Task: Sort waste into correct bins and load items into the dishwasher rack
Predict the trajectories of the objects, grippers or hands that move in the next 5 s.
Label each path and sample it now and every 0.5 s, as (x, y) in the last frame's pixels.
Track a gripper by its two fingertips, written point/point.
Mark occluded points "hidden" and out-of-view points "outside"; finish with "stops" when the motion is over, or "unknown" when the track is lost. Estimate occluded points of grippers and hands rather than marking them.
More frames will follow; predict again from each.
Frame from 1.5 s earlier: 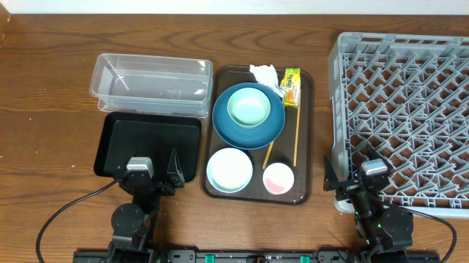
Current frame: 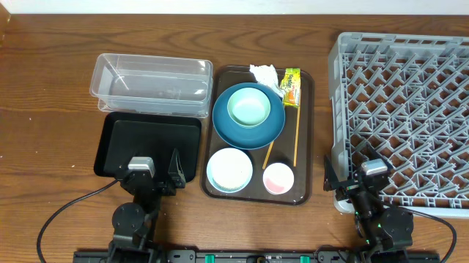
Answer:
robot's left gripper: (140, 149)/(177, 150) (140, 149)/(177, 150) (140, 149)/(177, 150) (140, 149)/(177, 150) (140, 149)/(177, 150) (140, 149)/(177, 150) (140, 148)/(177, 150) (163, 147)/(197, 158) (164, 138)/(198, 149) (206, 131)/(231, 139) (252, 167)/(281, 184)
robot's right gripper: (325, 156)/(364, 146) (325, 156)/(364, 146) (325, 156)/(364, 146) (325, 156)/(364, 146) (325, 156)/(364, 146) (325, 156)/(364, 146) (325, 156)/(364, 146) (325, 154)/(360, 147) (327, 162)/(362, 154) (318, 139)/(353, 138) (324, 134)/(359, 137)

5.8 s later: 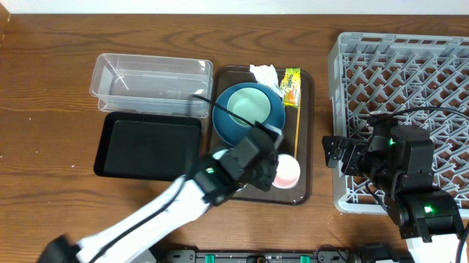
pink cup: (284, 172) (240, 129) (242, 136) (243, 138) (270, 137) (376, 130) (401, 149) (391, 149) (385, 149) hidden (386, 149)
robot's left gripper: (274, 163)/(275, 163) (221, 125)/(222, 125) (223, 130)/(223, 130) (224, 133)/(224, 133) (224, 133)/(224, 132) (222, 128)/(226, 128) (221, 127)/(226, 127) (221, 127)/(226, 127) (224, 135)/(236, 135) (168, 163)/(202, 158) (161, 168)/(196, 162)
robot's right gripper: (324, 139)/(359, 143) (307, 135)/(337, 128) (269, 154)/(280, 119) (247, 158)/(251, 132) (266, 143)/(273, 130) (385, 146)/(402, 156) (392, 148)/(409, 162) (399, 124)/(419, 141) (341, 120)/(359, 125) (276, 116)/(291, 115) (262, 107)/(272, 107)

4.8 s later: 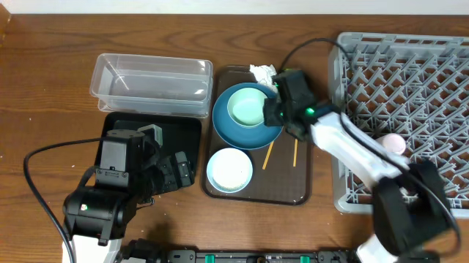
mint green bowl: (248, 107) (248, 111) (251, 113) (256, 107) hidden (465, 89) (453, 89) (432, 91) (410, 94) (396, 94) (396, 94)
robot's right gripper: (264, 109)/(279, 108) (266, 111)/(268, 111) (266, 112)/(266, 112) (328, 95)/(328, 95) (461, 103)/(461, 103) outside (463, 88)/(463, 88) (425, 77)/(427, 76) (397, 78)/(414, 70) (341, 75)/(366, 61) (281, 105)/(302, 103)

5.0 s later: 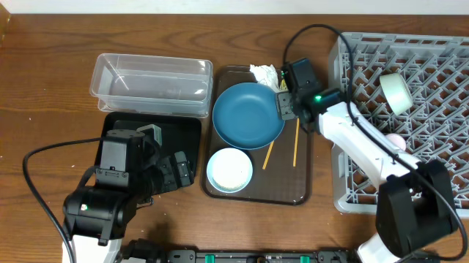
dark blue plate: (248, 116) (253, 116) (327, 85) (418, 47) hidden (454, 82) (425, 87) (394, 94) (389, 100) stops
robot's right gripper: (282, 104)/(304, 101) (282, 129)/(283, 129) (335, 99)/(335, 99) outside outside (465, 82)/(466, 82) (426, 78)/(453, 76) (384, 59)/(420, 55) (326, 84)/(352, 79) (283, 115)/(296, 116) (275, 132)/(280, 133)

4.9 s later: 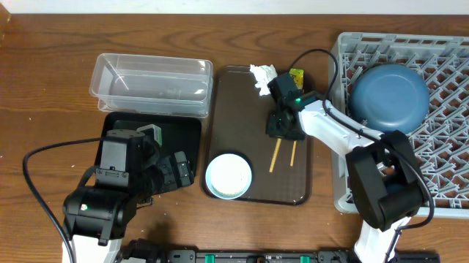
wooden chopstick: (281, 134) (282, 142) (309, 131) (359, 85) (354, 94) (350, 104) (350, 104) (350, 104) hidden (350, 104) (350, 104)
wooden chopstick: (298, 128) (296, 128) (296, 128) (296, 128) (296, 128) (296, 128) (295, 128) (294, 128) (321, 95) (358, 85) (350, 103)
yellow snack wrapper: (294, 87) (293, 91) (292, 93) (292, 93) (292, 93) (292, 93) (285, 93) (278, 92) stops
robot's right gripper: (274, 131)/(282, 133) (282, 139)/(282, 139) (309, 126)/(309, 126) (362, 86)/(362, 86) (342, 101)/(355, 100) (283, 130)/(295, 127) (291, 140)/(291, 140) (291, 143)/(291, 143) (325, 108)/(325, 108) (352, 104)/(360, 104) (363, 97)/(386, 98)

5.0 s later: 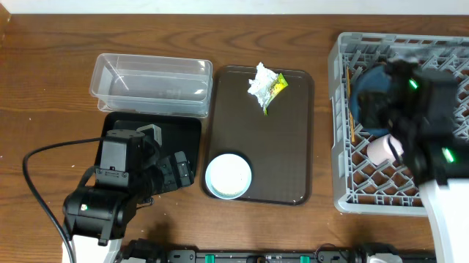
light blue bowl: (229, 176) (229, 176) (229, 176) (229, 176) (229, 176) (229, 173) (233, 166) (204, 140) (177, 123) (173, 128) (169, 125)
white rice: (229, 176) (229, 176) (229, 176) (229, 176) (229, 176) hidden hidden hidden (164, 137) (157, 153) (158, 154)
robot's left gripper: (161, 168)/(195, 161) (161, 168)/(195, 161) (161, 168)/(196, 161) (185, 155)/(215, 151) (227, 172)/(254, 181) (247, 180)/(256, 186) (260, 178)/(261, 178) (212, 131)/(212, 131) (172, 112)/(172, 112) (165, 120)/(165, 120) (163, 121)/(163, 121)
robot's right gripper: (363, 97)/(386, 98) (411, 129)/(457, 155) stops

